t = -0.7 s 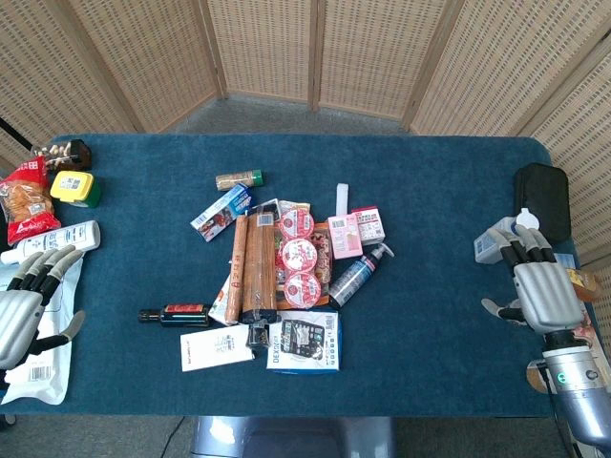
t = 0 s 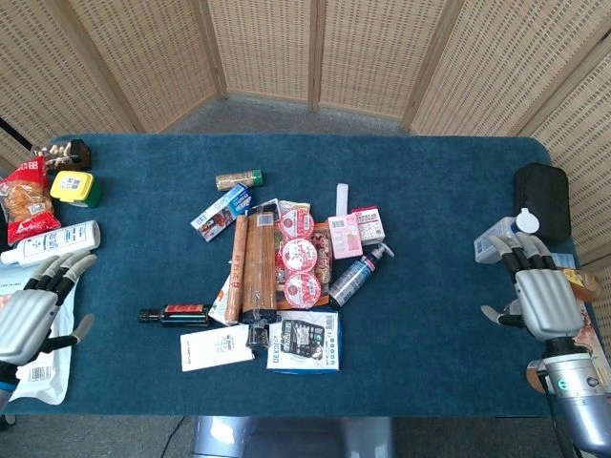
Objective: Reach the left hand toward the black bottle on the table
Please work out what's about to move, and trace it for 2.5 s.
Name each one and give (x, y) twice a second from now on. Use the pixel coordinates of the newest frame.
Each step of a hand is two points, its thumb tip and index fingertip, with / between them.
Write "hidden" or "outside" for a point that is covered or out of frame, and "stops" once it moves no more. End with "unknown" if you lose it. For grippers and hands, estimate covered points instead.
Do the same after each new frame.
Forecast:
black bottle with red label: (178, 315) (178, 315) (178, 315) (178, 313) (174, 306) (169, 298)
left robot hand: (91, 317)/(95, 257) (120, 335)/(131, 281) (154, 334)/(164, 284) (178, 331)/(190, 288) (185, 318)/(193, 287) (180, 308)/(184, 281)
right robot hand: (482, 308)/(491, 237) (487, 310)/(496, 239) (490, 310)/(499, 239) (496, 311)/(508, 240) (500, 311)/(513, 239) (500, 310)/(514, 239)

